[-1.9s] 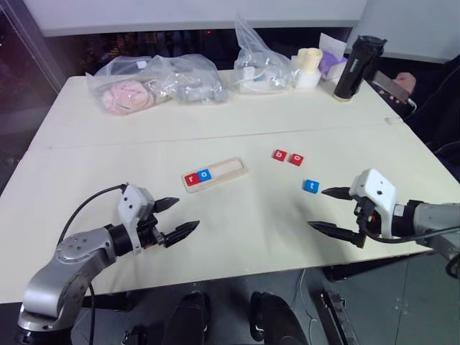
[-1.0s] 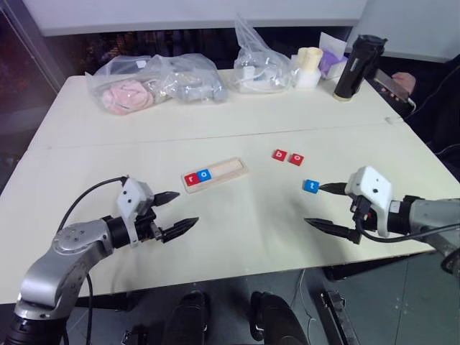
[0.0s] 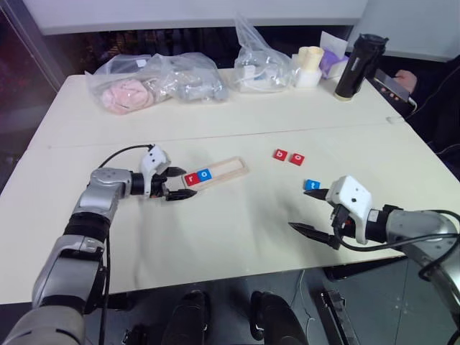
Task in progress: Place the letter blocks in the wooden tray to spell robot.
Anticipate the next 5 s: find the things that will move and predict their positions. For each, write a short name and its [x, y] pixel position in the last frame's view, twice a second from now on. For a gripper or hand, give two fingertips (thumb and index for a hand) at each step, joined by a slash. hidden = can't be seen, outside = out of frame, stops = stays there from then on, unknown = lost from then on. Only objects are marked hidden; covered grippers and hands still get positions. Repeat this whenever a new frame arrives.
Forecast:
wooden tray: [215, 175] [215, 175] [218, 178] [230, 192] [243, 211] [251, 222] [251, 224] [248, 224] [246, 224] [245, 223] [242, 223]
red letter r block: [191, 180] [192, 180] [195, 182] [205, 195] [217, 211] [223, 221] [223, 223] [221, 224] [219, 224] stops
blue letter o block: [204, 175] [205, 175] [207, 178] [218, 192] [231, 209] [238, 220] [238, 222] [236, 222] [233, 222] stops
left gripper: [187, 172]/[198, 192] [188, 172]/[199, 194] [191, 175]/[201, 197] [203, 187]/[209, 210] [215, 202]/[218, 227] [222, 211]/[223, 238] [218, 213]/[220, 242] [206, 214]/[211, 247] [193, 209]/[201, 239] [187, 210]/[197, 240] [189, 210]/[199, 241]
right gripper: [303, 192]/[287, 223] [303, 194]/[288, 224] [303, 195]/[288, 225] [303, 195]/[288, 226] [305, 196]/[291, 227] [306, 196]/[292, 227] [304, 191]/[289, 222] [302, 183]/[285, 213] [296, 151]/[264, 163] [285, 147]/[251, 151] [283, 147]/[252, 150]
human hand: [394, 78]/[382, 90] [393, 79]/[383, 90] [392, 80]/[382, 91] [392, 79]/[382, 91] [392, 79]/[381, 91] [392, 79]/[380, 91] [389, 79]/[379, 91] [384, 79]/[374, 91] [380, 76]/[372, 89] [376, 76]/[370, 88] [372, 73]/[365, 86]

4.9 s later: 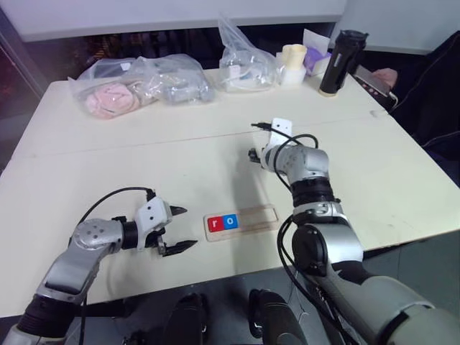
red letter b block: hidden hidden hidden hidden hidden hidden hidden [305, 181] [308, 199] [310, 208] [311, 217]
left gripper: [188, 210]/[198, 241] [191, 210]/[201, 241] [194, 212]/[205, 242] [197, 213]/[207, 243] [198, 213]/[207, 244] [199, 214]/[209, 245] [201, 216]/[211, 247] [203, 217]/[213, 249] [203, 216]/[212, 248] stops
right gripper: [283, 148]/[252, 152] [282, 142]/[250, 144] [281, 140]/[249, 142] [280, 144]/[250, 145] [277, 148]/[251, 150] [284, 156]/[262, 159] [297, 165]/[280, 172] [310, 175]/[298, 185] [313, 189]/[305, 208] [312, 196]/[312, 222] [312, 202]/[318, 236]
human hand: [372, 73]/[366, 87] [370, 70]/[363, 84] [370, 71]/[362, 84] [370, 71]/[362, 84] [370, 71]/[362, 84] [372, 71]/[364, 84] [374, 71]/[368, 84] [377, 71]/[371, 83] [379, 73]/[372, 85] [380, 74]/[373, 86] [382, 75]/[374, 87]

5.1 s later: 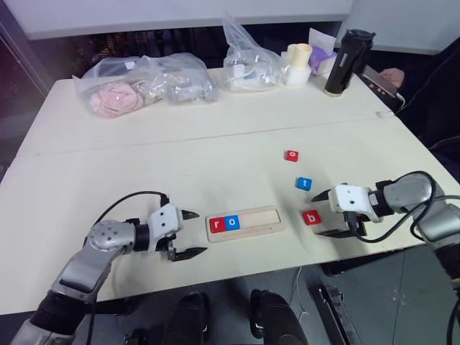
red letter b block: [311, 217] [311, 216] [306, 216] [282, 215] [259, 215] [250, 217] [249, 218] [247, 218] stops
left gripper: [200, 216]/[208, 248] [200, 199]/[209, 234] [202, 184]/[210, 221] [199, 190]/[207, 229] [197, 197]/[203, 237] [197, 198]/[203, 239] [197, 198]/[203, 239] [198, 198]/[205, 239] [198, 198]/[205, 239] [203, 196]/[209, 236] [207, 185]/[214, 226]
right gripper: [310, 201]/[316, 234] [307, 202]/[312, 233] [301, 206]/[305, 227] [279, 206]/[283, 225] [257, 206]/[261, 223] [248, 209]/[253, 226] [246, 210]/[250, 226] [242, 205]/[249, 234] [243, 168]/[244, 201] [316, 139]/[280, 145] [305, 150]/[274, 155]

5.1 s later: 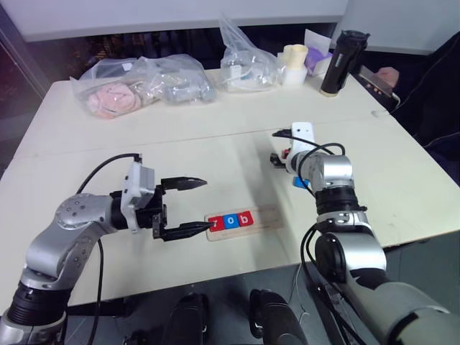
red letter o block: [289, 155] [287, 155] [317, 169] [316, 194] [317, 214] [319, 216] [318, 215] [309, 212] [288, 209] [266, 214] [262, 216]
left gripper: [208, 183]/[215, 224] [201, 183]/[209, 222] [191, 180]/[201, 218] [194, 181]/[203, 218] [195, 181]/[205, 218] [197, 180]/[206, 217] [196, 182]/[205, 220] [194, 186]/[203, 224] [195, 188]/[204, 226] [195, 191]/[204, 230] [195, 192]/[204, 231]
right gripper: [303, 152]/[273, 157] [295, 152]/[280, 156] [324, 166]/[310, 172] [324, 180]/[307, 197] [328, 190]/[309, 217] [324, 204]/[323, 237] [318, 205]/[320, 232] [309, 204]/[309, 224] [289, 201]/[289, 218] [266, 206]/[268, 223] [262, 208]/[264, 224]

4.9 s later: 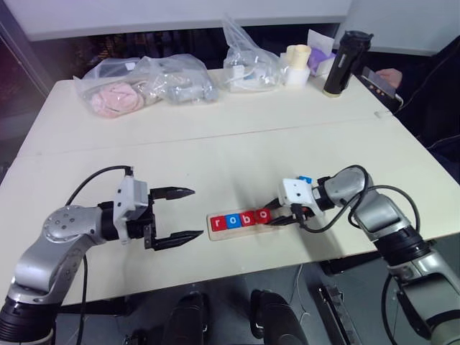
blue letter t block: [303, 183] [303, 183] [303, 183] hidden hidden [302, 183] [310, 200] [311, 212] [309, 214] stops
right gripper: [262, 208]/[264, 224] [262, 207]/[264, 227] [261, 193]/[266, 226] [274, 166]/[269, 194] [291, 172]/[281, 188] [307, 177]/[292, 182] [316, 193]/[300, 194] [317, 204]/[297, 206] [315, 203]/[299, 218] [307, 202]/[308, 233] [303, 202]/[306, 231]

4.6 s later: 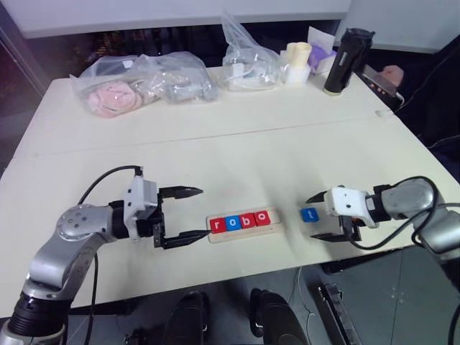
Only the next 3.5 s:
blue letter t block: [309, 215] [305, 213] [301, 211] [293, 206] [283, 211] [276, 215] [272, 214] [272, 214]
right gripper: [305, 202]/[310, 236] [303, 202]/[306, 230] [300, 201]/[302, 223] [291, 198]/[293, 214] [282, 204]/[283, 220] [274, 207]/[275, 223] [269, 205]/[271, 224] [267, 201]/[272, 230]

